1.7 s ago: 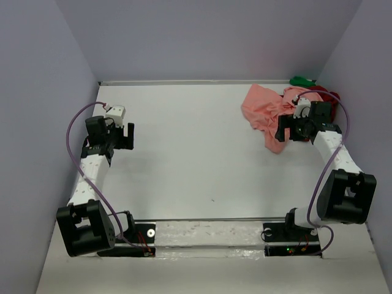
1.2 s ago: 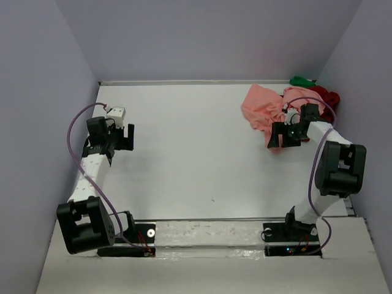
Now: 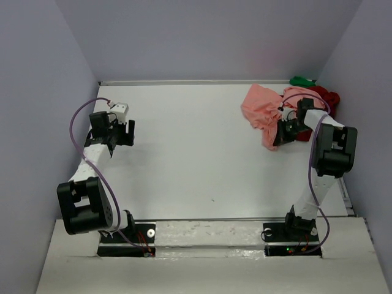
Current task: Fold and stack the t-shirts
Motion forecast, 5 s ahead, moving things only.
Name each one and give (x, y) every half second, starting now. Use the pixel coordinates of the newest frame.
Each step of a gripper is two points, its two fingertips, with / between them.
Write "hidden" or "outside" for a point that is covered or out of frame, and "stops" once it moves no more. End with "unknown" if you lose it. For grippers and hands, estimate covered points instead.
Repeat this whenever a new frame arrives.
pink t-shirt: (274, 111) (254, 119) (234, 126) (236, 125) (242, 122) (243, 120) (245, 120) (246, 119) (246, 119) (247, 119) (245, 124)
right gripper: (274, 145)/(277, 145) (249, 129)/(252, 129) (224, 112)/(227, 113) (235, 97)/(237, 97) (245, 85)/(248, 86) (242, 94)/(250, 90) (257, 107)/(266, 102) (275, 114)/(284, 111) (284, 116)/(289, 115) (287, 116)/(288, 116) (272, 124)/(274, 124)

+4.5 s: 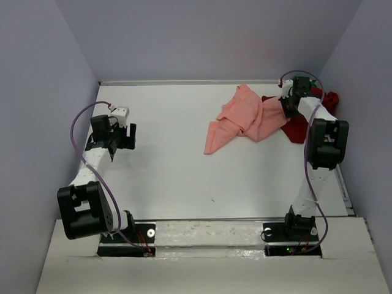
pink t-shirt: (247, 119) (245, 124) (220, 140) (211, 146) (204, 145) (204, 145) (204, 145) (206, 144) (212, 138) (220, 130) (225, 125)
left gripper: (134, 124)/(123, 124) (134, 124)/(123, 124) (134, 124)/(123, 124) (133, 124)/(123, 124) (133, 124)/(123, 124) (133, 124)/(123, 124) (133, 124)/(123, 124) (133, 124)/(123, 124) (134, 126)/(125, 126) (148, 125)/(139, 124) (172, 122)/(165, 121)
right gripper: (287, 116)/(288, 116) (272, 124)/(274, 124) (222, 145)/(225, 145) (188, 153)/(191, 152) (193, 157)/(206, 149) (224, 134)/(235, 124) (223, 134)/(232, 126) (226, 130)/(230, 127) (233, 121)/(235, 120) (240, 113)/(242, 112) (245, 110)/(247, 109)

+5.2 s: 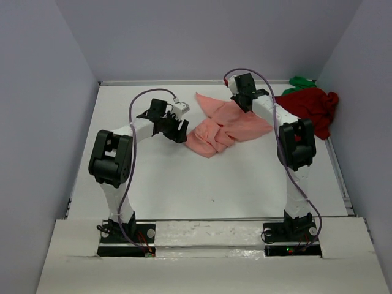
pink t-shirt: (225, 125) (225, 125) (226, 124) (224, 116) (223, 119) (217, 120) (203, 124) (200, 126) stops
left gripper: (186, 121)/(179, 119) (189, 121)/(186, 121) (180, 124)/(178, 122) (168, 112)/(165, 112) (147, 110)/(145, 112) (138, 106)/(136, 109) (131, 103)/(129, 105) (137, 95)/(124, 103) (143, 93)/(124, 104) (145, 95)/(126, 106) (146, 97)/(127, 108)
right gripper: (245, 112)/(247, 111) (246, 113)/(248, 111) (248, 112)/(251, 111) (256, 89)/(258, 87) (258, 90)/(261, 89) (260, 92)/(263, 90) (262, 98)/(271, 93) (257, 102)/(266, 96) (247, 105)/(255, 100) (240, 111)/(247, 107) (241, 117)/(246, 113)

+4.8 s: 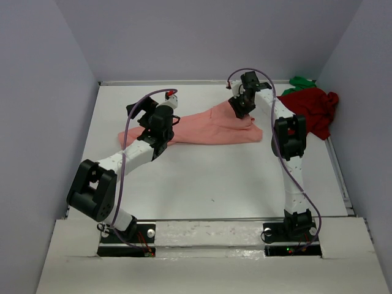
pink t-shirt: (200, 127) (200, 127) (200, 127) (200, 127) (200, 127) (206, 126) (216, 125) stops
left gripper: (146, 96)/(127, 107) (146, 97)/(127, 108) (146, 97)/(128, 108) (146, 97)/(128, 108) (146, 98)/(128, 109) (146, 98)/(128, 110) (135, 101)/(121, 118) (141, 104)/(132, 113) (149, 110)/(145, 110) (149, 116)/(146, 116) (148, 127)/(145, 127)
right gripper: (239, 118)/(246, 114) (243, 115)/(246, 113) (249, 110)/(254, 108) (250, 116)/(256, 112) (250, 119)/(253, 117) (255, 113)/(257, 112) (264, 112)/(267, 110) (266, 113)/(269, 112) stops

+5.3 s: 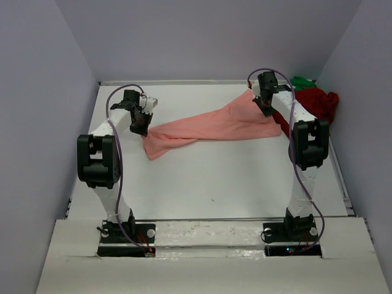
pink t-shirt: (219, 124) (217, 123) (216, 127) (214, 130) (214, 130) (214, 130) (214, 130) (214, 130) (214, 130) (211, 129) (208, 126)
left gripper: (147, 133)/(145, 133) (150, 125)/(148, 125) (164, 164)/(162, 164) (177, 158)/(171, 154) (174, 137)/(169, 133) (160, 140)/(157, 139) (154, 149)/(151, 149) (153, 151)/(150, 151) (154, 152)/(151, 152) (151, 144)/(149, 143) (149, 124)/(146, 123)

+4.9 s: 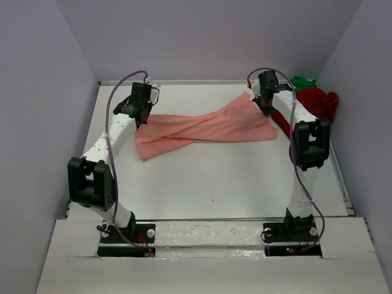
pink t-shirt: (207, 127) (210, 125) (206, 134) (205, 137) (205, 137) (205, 137) (204, 137) (207, 132) (210, 125) stops
left gripper: (146, 123)/(143, 123) (159, 126)/(157, 124) (176, 153)/(167, 147) (183, 153)/(171, 144) (181, 153)/(174, 147) (181, 159)/(176, 154) (183, 160)/(179, 156) (171, 147)/(168, 144) (154, 127)/(151, 125) (158, 127)/(153, 125) (162, 138)/(157, 135)

